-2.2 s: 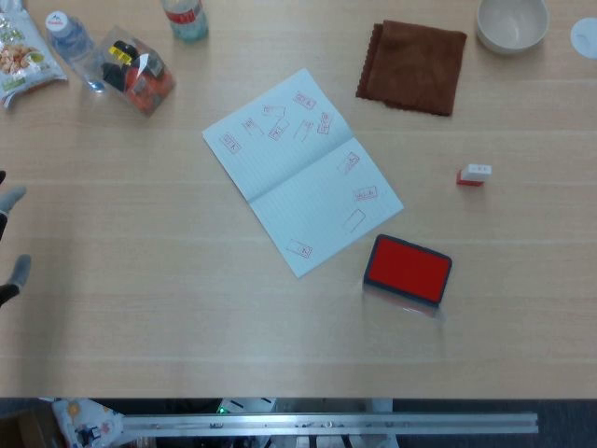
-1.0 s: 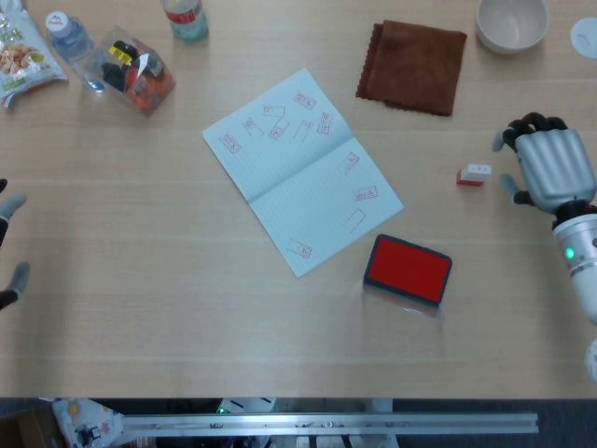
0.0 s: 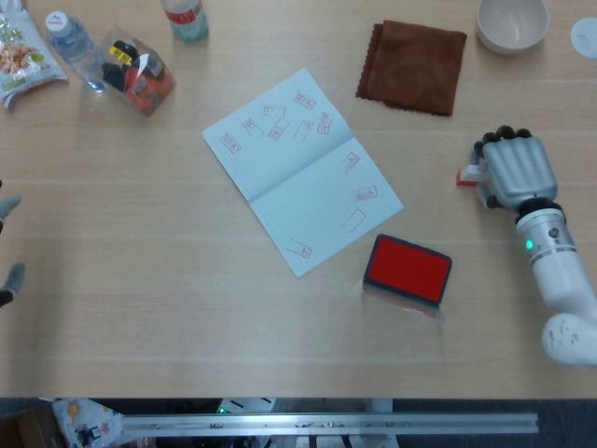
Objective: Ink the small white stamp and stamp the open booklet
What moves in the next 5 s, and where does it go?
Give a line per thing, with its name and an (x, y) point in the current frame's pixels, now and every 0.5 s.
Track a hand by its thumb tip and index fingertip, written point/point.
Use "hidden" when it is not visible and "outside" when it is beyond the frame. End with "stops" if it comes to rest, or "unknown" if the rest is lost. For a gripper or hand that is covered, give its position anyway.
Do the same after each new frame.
small white stamp with red base: (474, 175) (472, 175) (460, 177) (409, 217) (404, 253) (401, 260) (399, 263) (399, 262) (399, 256) (377, 228) (348, 209)
left robot hand: (20, 266)/(18, 199) (15, 265)/(13, 198) (11, 265)/(7, 198) (8, 267)/(5, 199) (6, 270)/(2, 202) (4, 272)/(0, 203) (2, 273)/(0, 204) (1, 274)/(0, 205) (0, 275)/(0, 206) (0, 276)/(0, 207) outside
right robot hand: (480, 185)/(474, 162) (471, 182)/(468, 164) (459, 182)/(456, 166) (410, 222)/(402, 207) (407, 258)/(392, 244) (404, 265)/(388, 250) (401, 268)/(385, 253) (401, 267)/(386, 252) (400, 260)/(387, 247) (377, 234)/(367, 219) (349, 215)/(338, 201)

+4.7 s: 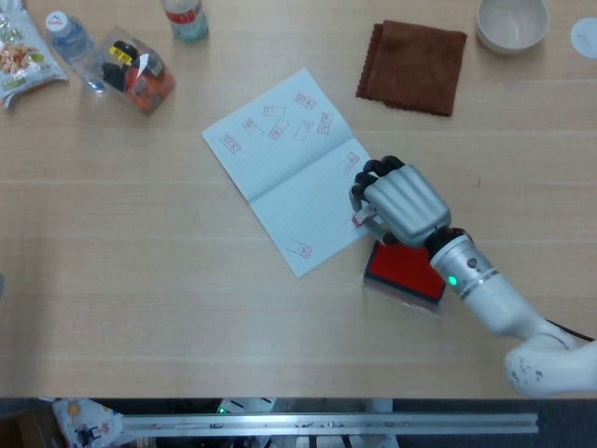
small white stamp with red base: (366, 216) (337, 205) (328, 206) (329, 205) (330, 202) (340, 194) (376, 204) (419, 203) (440, 202) stops
right robot hand: (367, 221)/(356, 206) (338, 211)/(326, 197) (329, 212)/(318, 198) (330, 210)/(319, 196) (332, 207)/(321, 193) (342, 200)/(331, 185) (377, 212)/(366, 196) (418, 210)/(410, 194) (439, 209)/(432, 193) (441, 208)/(433, 191) (442, 206)/(431, 185)

